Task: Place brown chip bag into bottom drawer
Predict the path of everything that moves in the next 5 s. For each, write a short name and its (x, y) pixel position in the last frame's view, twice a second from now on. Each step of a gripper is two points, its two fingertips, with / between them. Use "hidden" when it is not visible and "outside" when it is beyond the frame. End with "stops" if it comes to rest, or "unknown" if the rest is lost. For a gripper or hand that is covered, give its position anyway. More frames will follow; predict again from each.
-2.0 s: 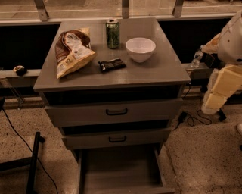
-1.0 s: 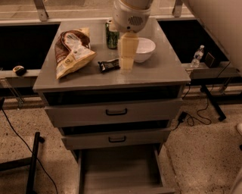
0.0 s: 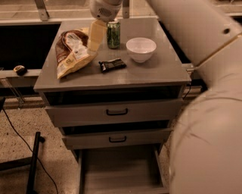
brown chip bag: (73, 52) (73, 52) (73, 52) (68, 51) (64, 51) (61, 47) (60, 41) (68, 49) (73, 68) (90, 73) (107, 78)
robot gripper: (91, 53)/(93, 16) (72, 54)/(82, 21) (60, 63)/(73, 31) (57, 62)/(68, 38) (55, 60)/(64, 45) (57, 51)/(61, 45) (59, 45)/(61, 42) (66, 56)/(67, 52) (71, 77)/(72, 72) (92, 78)/(92, 73) (114, 80)/(113, 75)

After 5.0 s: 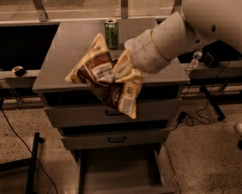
brown chip bag: (107, 78) (121, 86) (127, 93) (144, 112) (147, 120) (137, 130) (127, 142) (124, 147) (126, 155) (129, 159) (129, 160)
robot gripper: (114, 80)/(113, 75) (127, 89)/(126, 85) (134, 96)/(131, 91) (152, 114)/(149, 110) (156, 121)/(152, 118) (146, 132)/(143, 129) (136, 145)/(134, 141) (133, 150)/(131, 146) (133, 157)/(131, 154) (136, 163)/(134, 160) (136, 164)/(134, 161)

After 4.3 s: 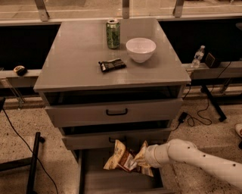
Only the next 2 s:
brown chip bag: (129, 159) (129, 160) (130, 161) (131, 166) (134, 177)
robot gripper: (136, 162)/(134, 159) (136, 163)/(134, 160) (136, 165)/(135, 161) (137, 168)/(134, 161) (140, 174)/(131, 156)

